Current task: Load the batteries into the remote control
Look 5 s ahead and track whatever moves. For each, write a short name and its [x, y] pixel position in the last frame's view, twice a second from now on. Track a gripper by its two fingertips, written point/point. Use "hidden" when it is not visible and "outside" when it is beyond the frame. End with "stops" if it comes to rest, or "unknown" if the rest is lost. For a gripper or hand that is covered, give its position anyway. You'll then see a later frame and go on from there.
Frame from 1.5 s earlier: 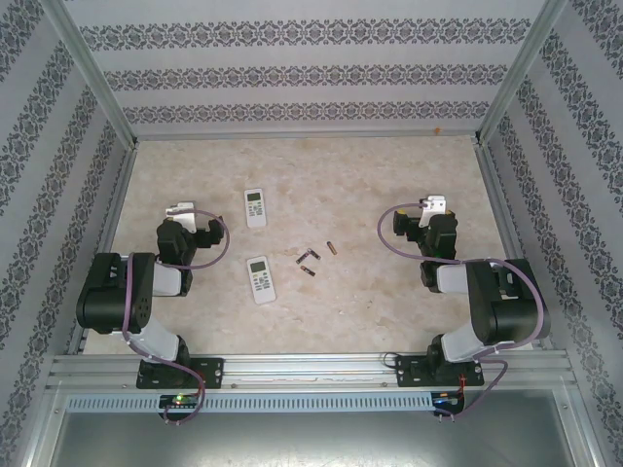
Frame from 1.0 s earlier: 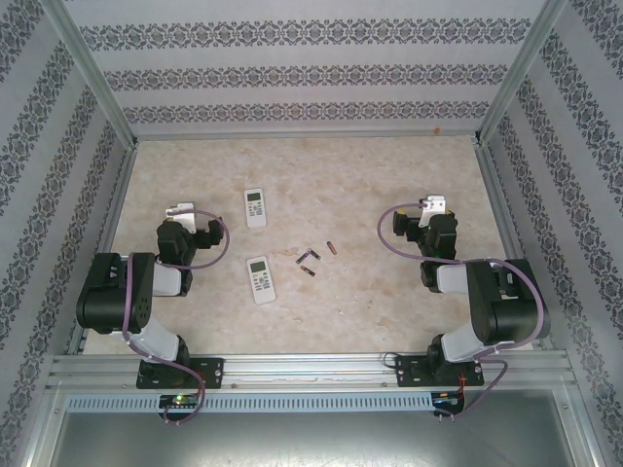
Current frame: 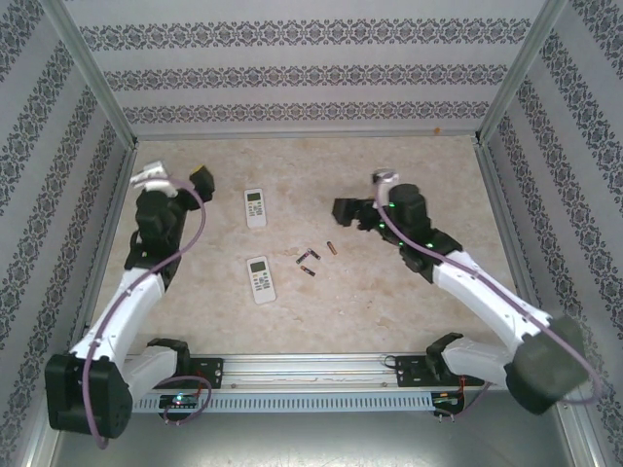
white remote control: [255, 207] [256, 208] [258, 208] [275, 190] [304, 147] [309, 141] [306, 156] [303, 170] [303, 157] [302, 150] [307, 153]
robot's left gripper: [167, 179]/[201, 168] [234, 199]/[265, 195] [249, 199]/[268, 198] [266, 190]/[281, 186] [309, 125]/[313, 120] [314, 119]/[312, 110] [293, 147]/[307, 138] [309, 168]/[312, 166] [308, 139]/[310, 140] [302, 137]/[304, 136] [305, 134]/[306, 133]
robot's right gripper: [339, 200]/[369, 199] [317, 227]/[346, 227] [321, 231]/[351, 232] [331, 204]/[357, 211] [309, 165]/[320, 170] [304, 156]/[308, 159] [305, 191]/[319, 182] [301, 199]/[325, 183] [324, 160]/[336, 172] [316, 162]/[318, 166] [319, 162]/[322, 167]

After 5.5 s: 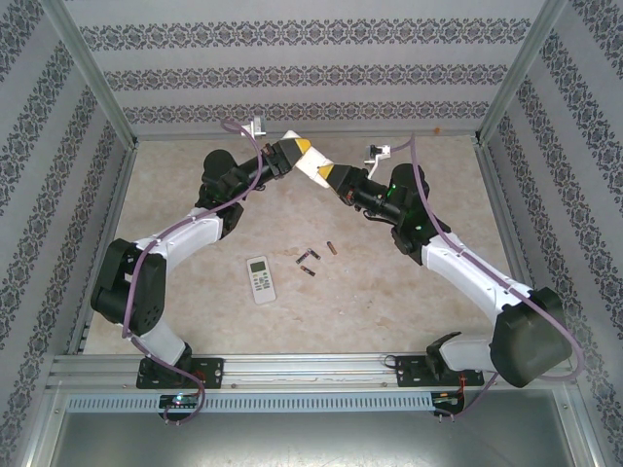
white remote control: [309, 160] [287, 142] [288, 142] [288, 144] [287, 146] [282, 153] [277, 161] [296, 169] [303, 171] [303, 177] [301, 197]
white battery cover: [324, 175] [306, 154] [309, 156] [320, 160] [330, 165] [342, 181] [352, 225] [357, 227] [357, 227] [357, 227] hidden
robot's left gripper: [306, 143]/[307, 142] [283, 128]/[283, 127] [285, 129]/[286, 127] [289, 131]/[290, 130] [292, 137]/[293, 136] [276, 135]/[277, 134] [274, 148]/[275, 146] [295, 156]/[297, 155] [302, 157]/[304, 157] [303, 162]/[306, 161] [254, 171]/[281, 170]
robot's right gripper: [324, 171]/[326, 175] [343, 173]/[344, 174] [319, 163]/[326, 174] [312, 163]/[314, 165] [323, 170]/[324, 172] [350, 180]/[351, 180] [356, 225]/[358, 227] [335, 189]/[359, 186] [308, 198]/[321, 181] [300, 197]/[313, 177] [309, 202]/[315, 187]

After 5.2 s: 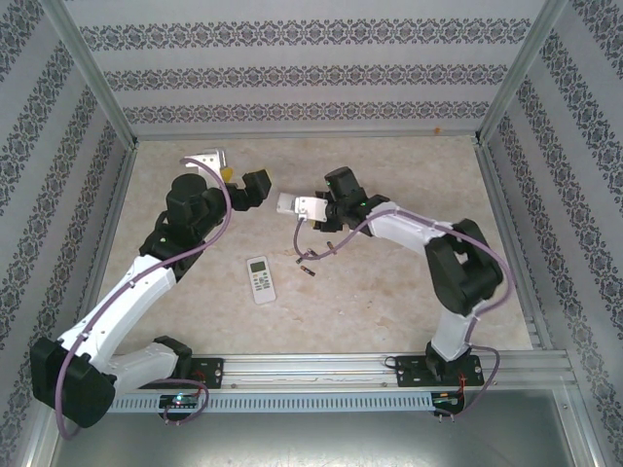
white remote control: [300, 205] [293, 216] stops
small black and orange battery: [332, 248] [332, 248] [332, 248] [332, 248] hidden hidden hidden hidden hidden [309, 223] [309, 223]
robot's left gripper: [232, 171]/[264, 171] [240, 194]/[272, 195] [256, 205]/[284, 204] [259, 204]/[285, 199] [259, 206]/[285, 200] [260, 208]/[286, 202] [260, 208]/[286, 202] [260, 208]/[286, 202] [256, 211]/[283, 204] [256, 211]/[283, 204] [259, 218]/[285, 211]
robot's right gripper: [315, 218]/[316, 204] [310, 229]/[307, 211] [309, 221]/[313, 196] [315, 225]/[326, 222] [310, 252]/[320, 250] [314, 247]/[325, 243] [326, 247]/[336, 245] [325, 232]/[326, 232] [312, 221]/[315, 222] stops

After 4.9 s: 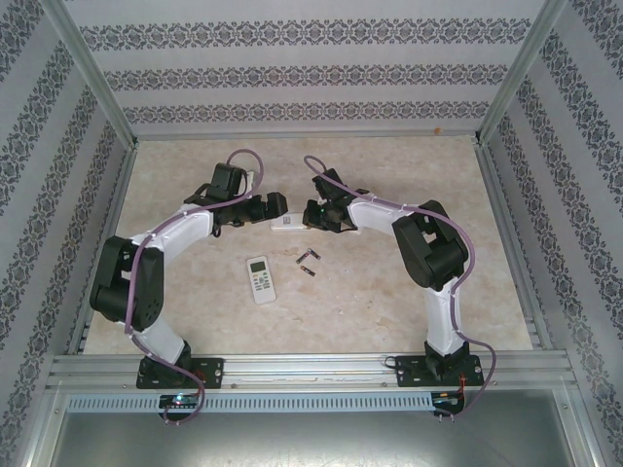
robot's left gripper: [257, 214]/[284, 208] [263, 228]/[282, 222] [262, 226]/[282, 221] [266, 223]/[283, 218] [266, 224]/[283, 219] [266, 225]/[279, 222] [266, 225]/[279, 222] [266, 225]/[279, 222] [266, 225]/[279, 222] [256, 220]/[278, 215] [254, 208]/[278, 203]
robot's right gripper: [307, 221]/[311, 222] [307, 220]/[312, 221] [306, 215]/[314, 217] [307, 218]/[313, 219] [308, 222]/[312, 223] [308, 221]/[310, 222] [307, 219]/[314, 219] [308, 216]/[311, 217] [306, 220]/[308, 220] [313, 223]/[321, 221] [309, 254]/[317, 251]

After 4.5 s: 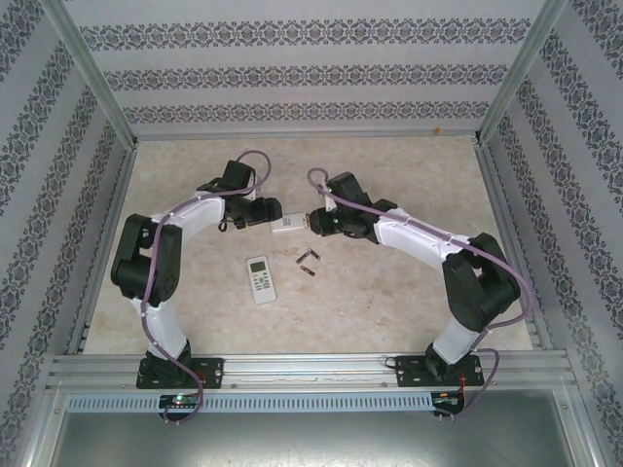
small black and purple battery: [313, 254] hidden hidden hidden hidden hidden hidden [312, 221] stops
robot's left gripper: [257, 220]/[278, 215] [254, 208]/[278, 203] [253, 208]/[279, 203] [256, 212]/[282, 205] [256, 211]/[283, 204] [256, 211]/[283, 204] [256, 211]/[283, 204] [258, 218]/[281, 212] [264, 220]/[280, 215] [267, 224]/[280, 220] [267, 227]/[280, 222]
robot's right gripper: [313, 222]/[321, 221] [309, 254]/[316, 251] [315, 248]/[317, 247] [314, 208]/[316, 208] [312, 217]/[314, 217] [311, 215]/[313, 215] [309, 216]/[315, 216] [311, 208]/[317, 208] [311, 211]/[315, 212] [312, 213]/[315, 213] [314, 220]/[317, 220]

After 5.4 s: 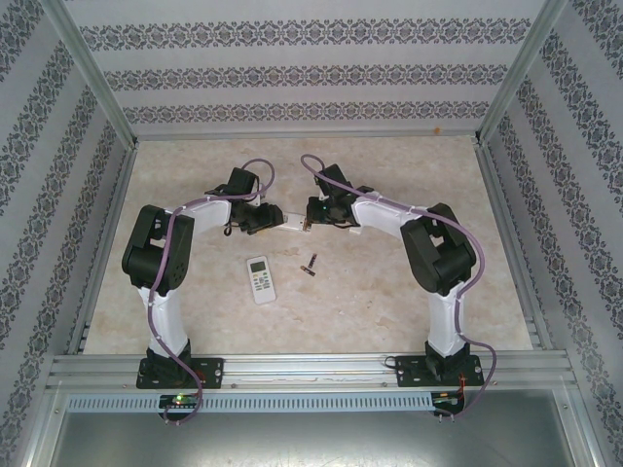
robot's left gripper: [267, 226]/[280, 222] [267, 227]/[280, 222] [267, 227]/[280, 222] [267, 227]/[280, 222] [258, 214]/[275, 207] [265, 220]/[279, 214] stops

